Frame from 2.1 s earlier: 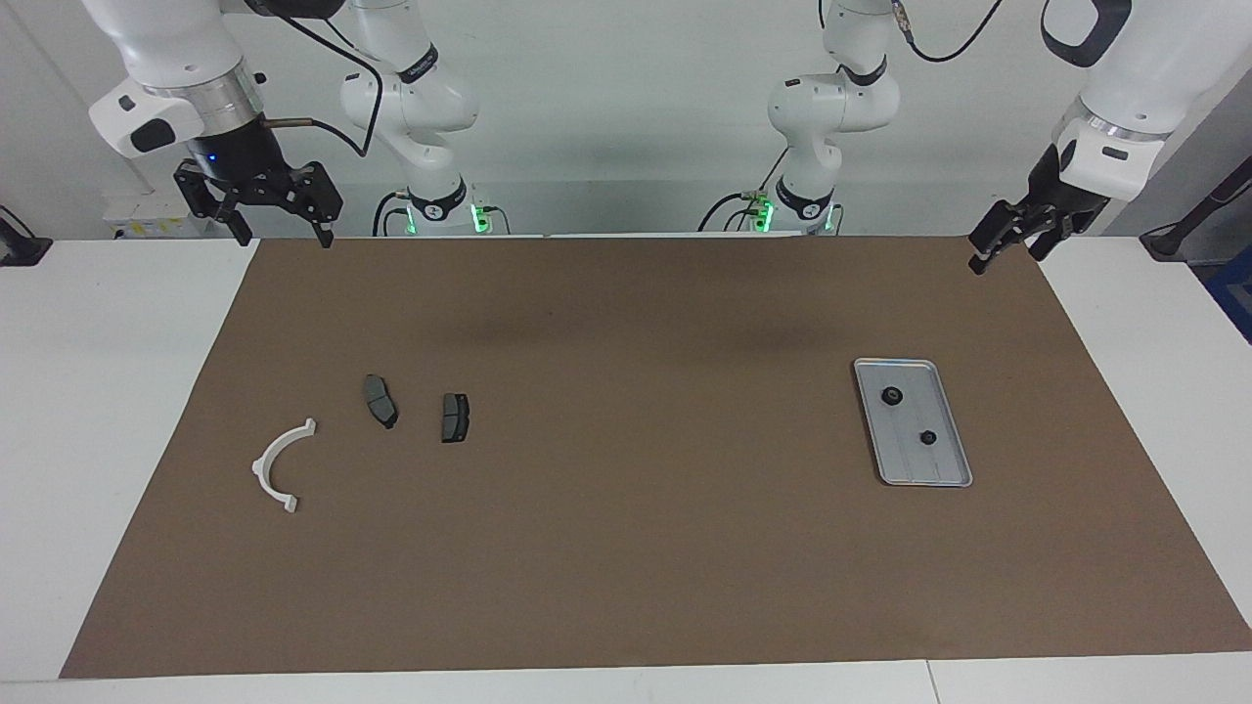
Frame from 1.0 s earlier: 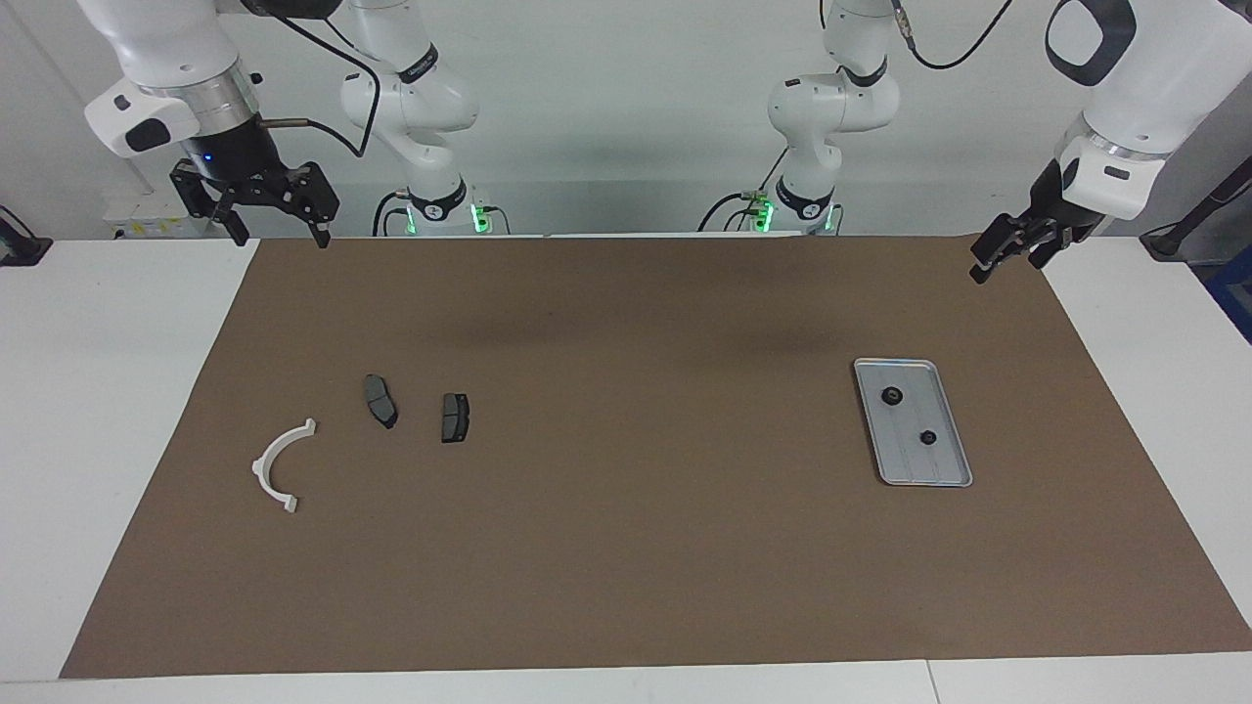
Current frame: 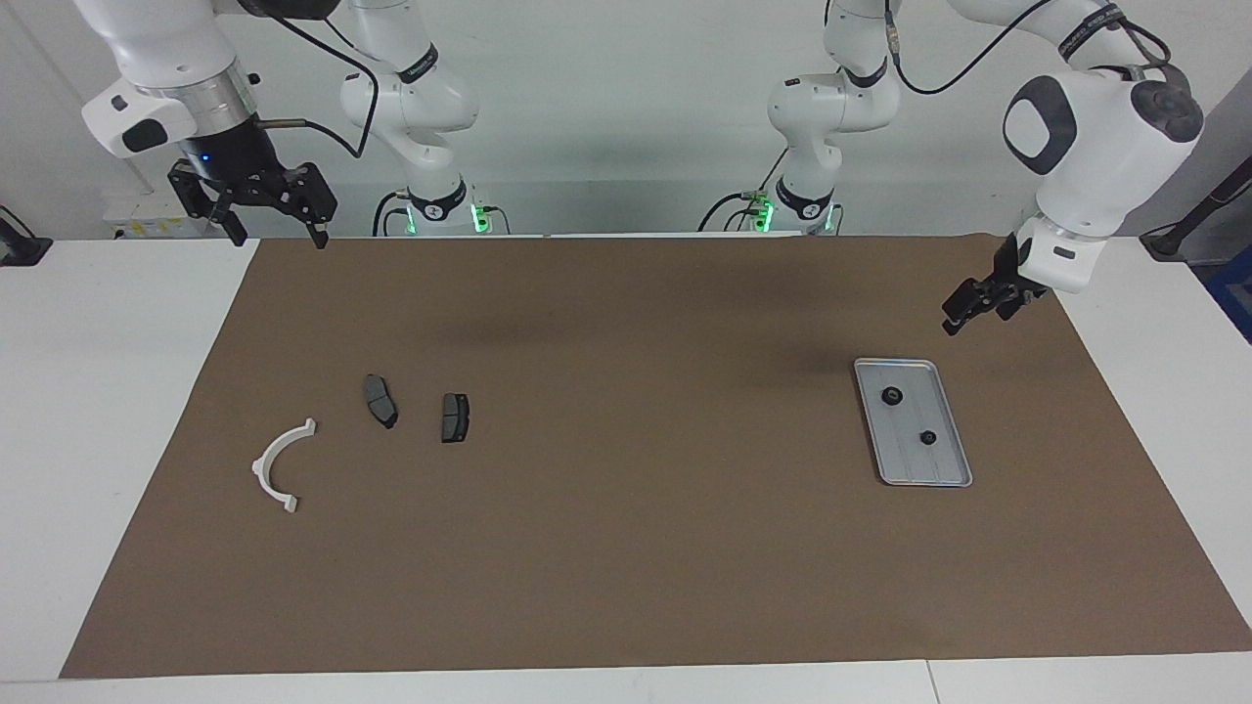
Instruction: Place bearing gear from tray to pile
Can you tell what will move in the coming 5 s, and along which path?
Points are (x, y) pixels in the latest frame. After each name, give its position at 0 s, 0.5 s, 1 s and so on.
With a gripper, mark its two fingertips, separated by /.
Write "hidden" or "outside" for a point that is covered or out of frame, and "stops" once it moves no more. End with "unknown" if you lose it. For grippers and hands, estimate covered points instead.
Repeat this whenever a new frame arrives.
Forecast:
larger black bearing gear: (892, 395) (892, 395) (892, 395) (892, 395) (892, 395) (892, 395) (892, 395) (891, 395) (895, 391) (855, 386) (751, 398)
robot's left gripper: (954, 329)/(1003, 315) (917, 369)/(963, 355) (891, 395)/(934, 382) (877, 406)/(918, 394) (884, 406)/(912, 398) (883, 405)/(911, 397) (881, 404)/(909, 396) (885, 403)/(902, 398) (897, 400)/(914, 395) (863, 393)/(880, 385) (742, 400)/(759, 390)

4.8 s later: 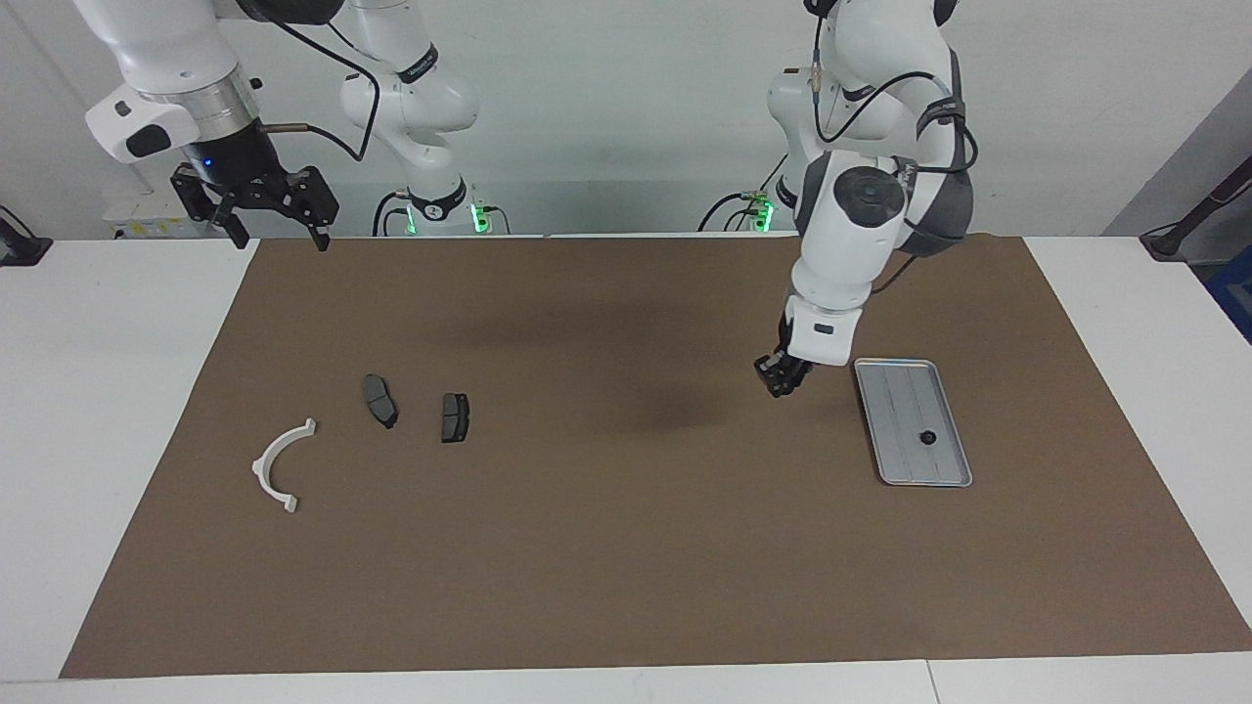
larger black bearing gear: (777, 385) (698, 426) (651, 452) (644, 452) (646, 452) stops
robot's left gripper: (778, 394)/(795, 384) (702, 443)/(718, 432) (659, 460)/(675, 449) (648, 461)/(663, 450) (648, 461)/(663, 450) (653, 464)/(692, 432) (754, 447)/(791, 415) (853, 426)/(897, 406) (901, 433)/(947, 423) (919, 437)/(955, 430) (919, 439)/(954, 432)
robot's right gripper: (246, 243)/(321, 245) (245, 245)/(320, 248) (246, 261)/(320, 263) (249, 293)/(323, 295) (249, 298)/(323, 299) (252, 310)/(326, 312) (311, 377)/(385, 374) (475, 411)/(546, 401) (599, 403)/(662, 393) (625, 419)/(684, 411) (631, 438)/(689, 432)

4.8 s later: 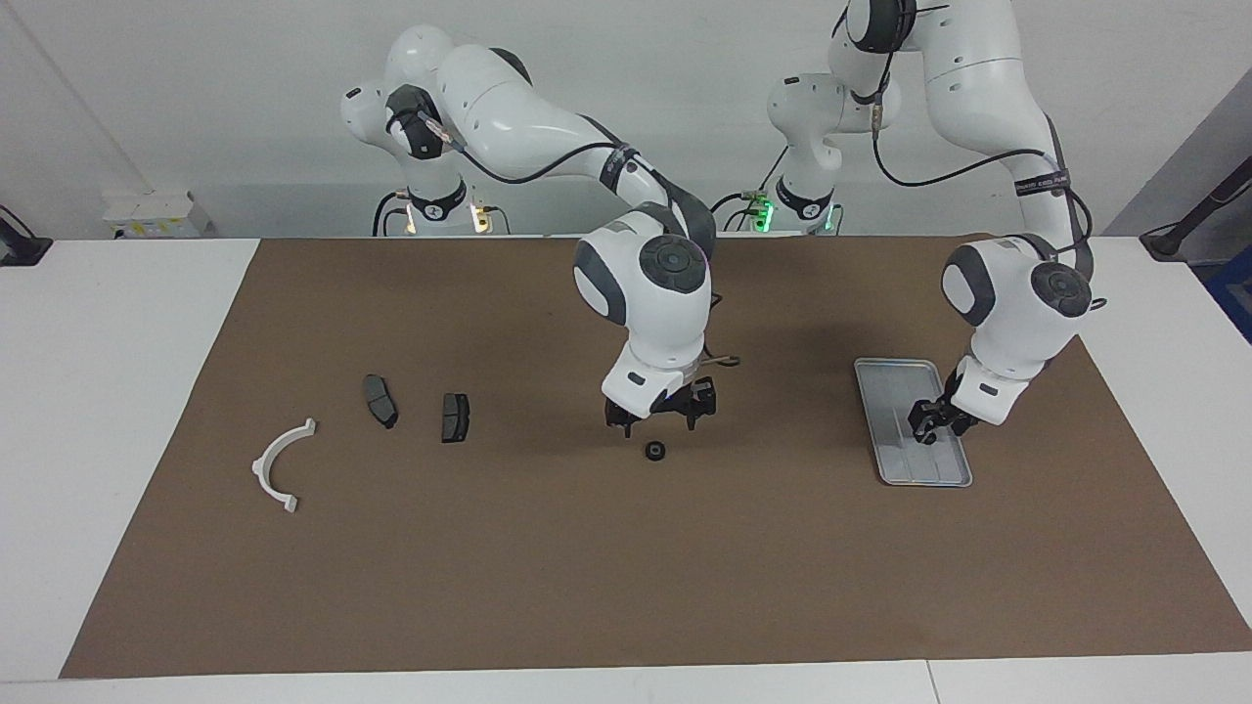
larger black bearing gear: (655, 450) (655, 450) (655, 450) (655, 450) (655, 450) (655, 450) (655, 450) (655, 450) (572, 446) (441, 440) (314, 434)
smaller black bearing gear: (927, 436) (927, 436) (927, 436) (927, 436) (927, 436) (926, 437) (925, 438) (922, 436) (867, 432) (784, 429) (702, 428)
robot's left gripper: (921, 439)/(956, 432) (919, 439)/(949, 434) (920, 442)/(946, 438) (920, 443)/(945, 438) (918, 444)/(944, 439) (920, 444)/(940, 440) (923, 443)/(936, 441) (930, 440)/(942, 437) (900, 433)/(912, 429) (830, 430)/(842, 424) (707, 435)/(718, 428)
robot's right gripper: (629, 433)/(687, 426) (639, 446)/(695, 439) (632, 453)/(685, 447) (629, 450)/(682, 444) (629, 450)/(682, 444) (629, 453)/(682, 446) (637, 455)/(675, 450) (644, 455)/(664, 453) (630, 450)/(651, 448) (501, 437)/(526, 436) (304, 436)/(332, 433)

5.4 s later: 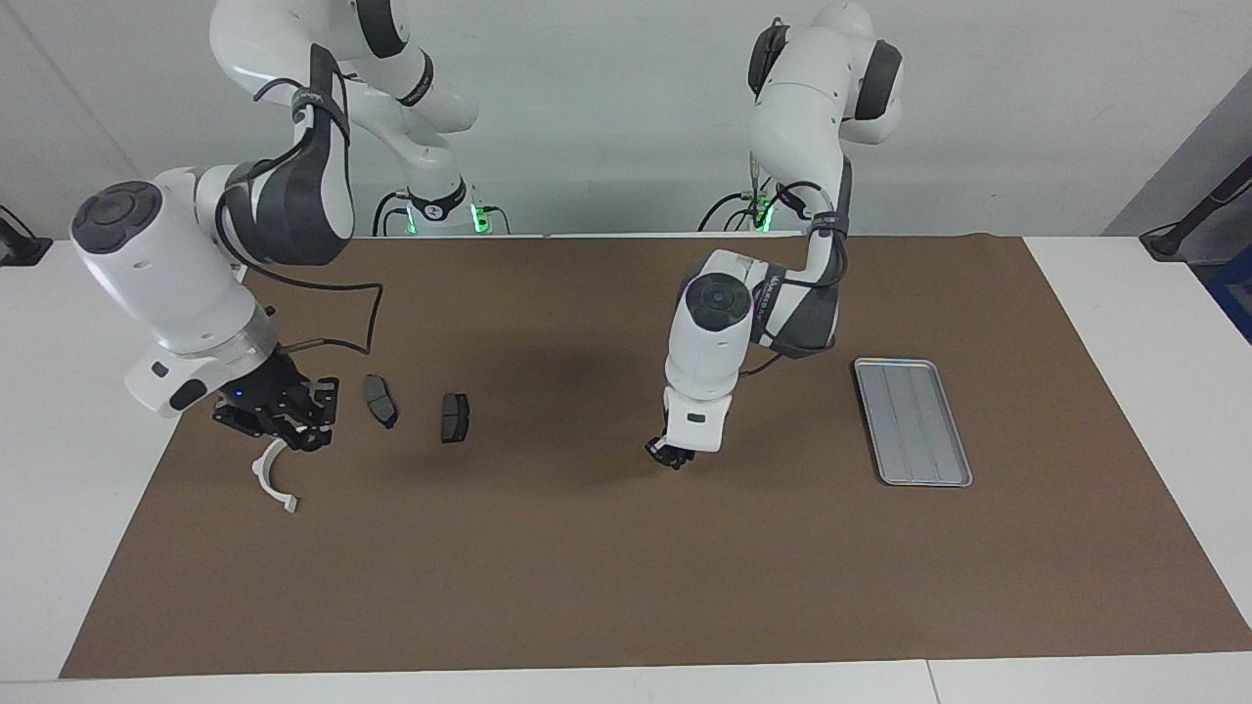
larger black bearing gear: (305, 440) (329, 453) (348, 460) (358, 470) stops
robot's left gripper: (675, 466)/(686, 459) (663, 473)/(674, 466) (658, 472)/(669, 465) (659, 476)/(670, 468) (652, 481)/(679, 462) (671, 485)/(712, 452) (789, 436)/(827, 399) (912, 334)/(955, 304) (998, 249)/(1045, 230) (1000, 239)/(1051, 224) (999, 239)/(1050, 225)
robot's right gripper: (299, 442)/(325, 438) (326, 460)/(349, 456) (343, 462)/(366, 458) (349, 470)/(370, 466) (352, 479)/(373, 475) (344, 479)/(386, 470) (344, 447)/(405, 436) (382, 425)/(452, 414) (529, 399)/(595, 391) (621, 417)/(679, 411) (624, 439)/(681, 432)

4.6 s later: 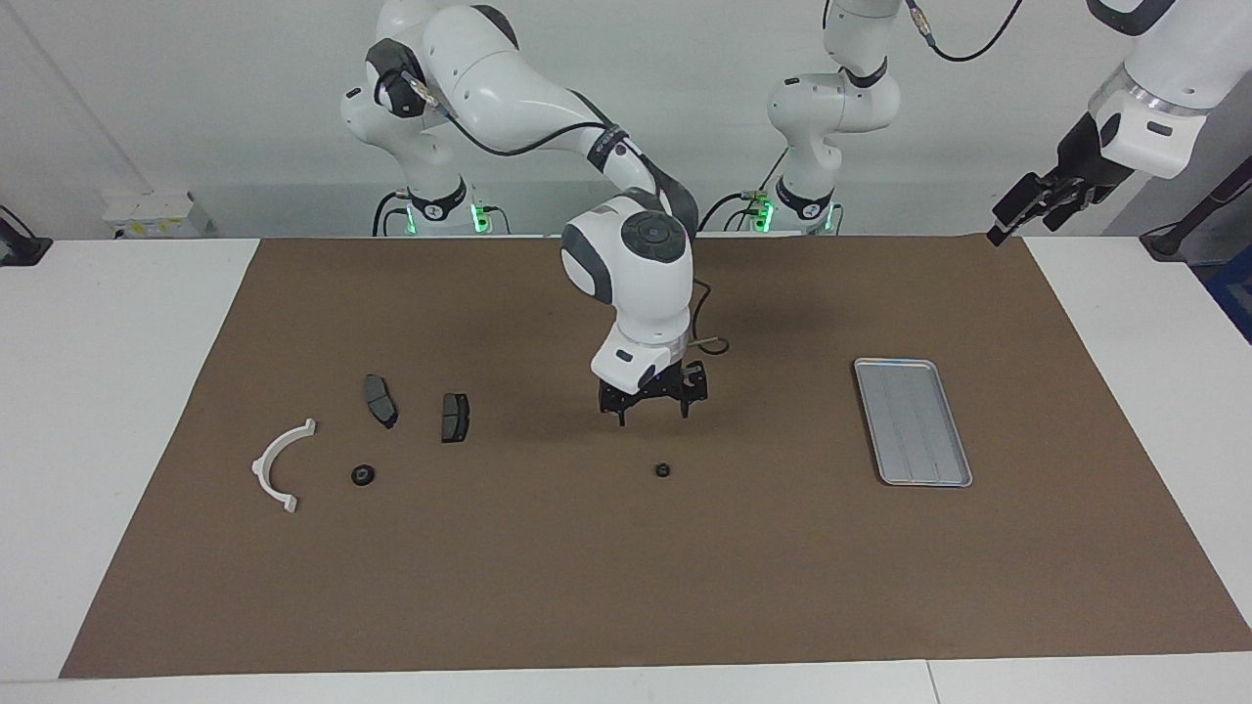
smaller black bearing gear: (663, 469) (663, 469) (663, 469) (663, 469) (664, 469) (665, 469) (665, 469) (657, 474) (622, 483) (554, 478) (398, 451)
robot's left gripper: (999, 239)/(1050, 225) (999, 239)/(1051, 225) (993, 245)/(1048, 233) (989, 249)/(1044, 237) (985, 250)/(1040, 238) (974, 252)/(1031, 241) (959, 277)/(1016, 267) (958, 283)/(1014, 273) (958, 283)/(1014, 273) (938, 280)/(997, 272) (941, 278)/(999, 271)
robot's right gripper: (625, 427)/(682, 420) (626, 448)/(682, 441) (629, 466)/(685, 459) (631, 469)/(685, 461) (634, 469)/(687, 461) (642, 472)/(685, 465) (658, 472)/(675, 470) (654, 475)/(671, 472) (616, 485)/(634, 483) (553, 483)/(574, 481) (386, 446)/(411, 443)

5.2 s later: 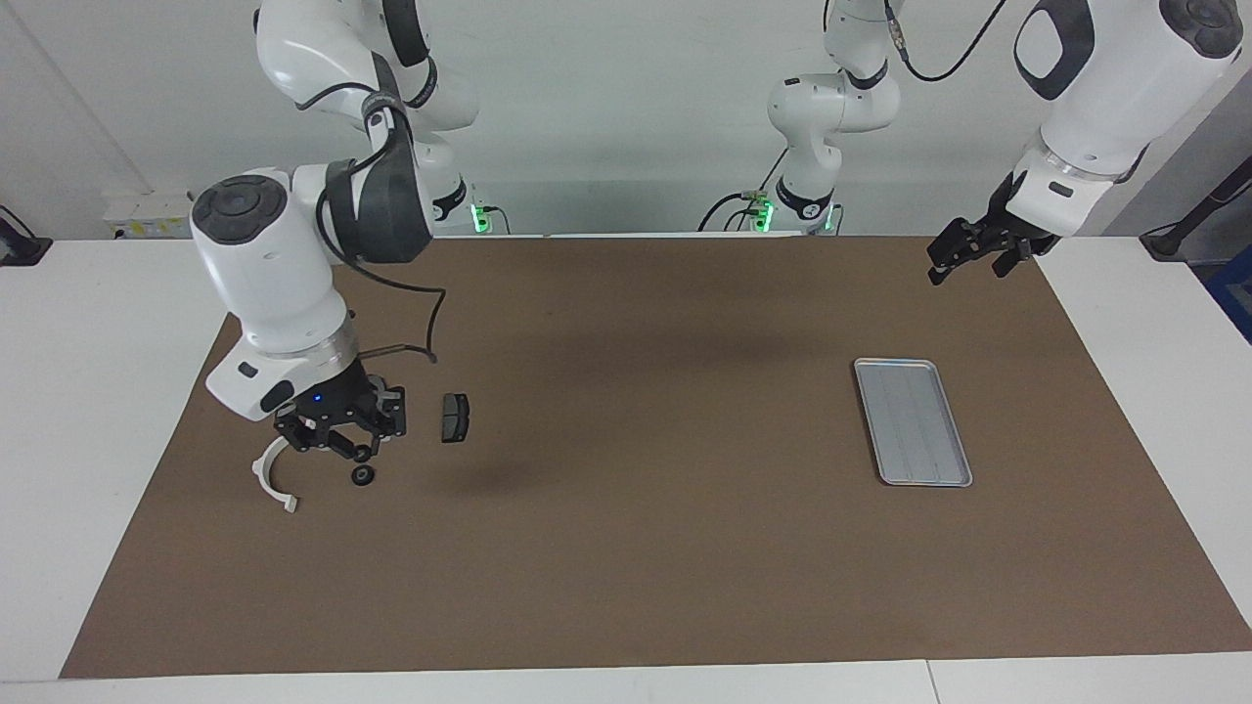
smaller black bearing gear: (362, 454) (364, 472) (397, 464) (401, 469) (405, 479) stops
robot's right gripper: (351, 455)/(375, 451) (370, 473)/(391, 469) (392, 465)/(412, 461) (392, 471)/(412, 467) (397, 481)/(416, 477) (400, 483)/(419, 479) (396, 484)/(423, 478) (377, 476)/(437, 464) (321, 386)/(396, 376) (292, 263)/(372, 257) (264, 235)/(339, 235)

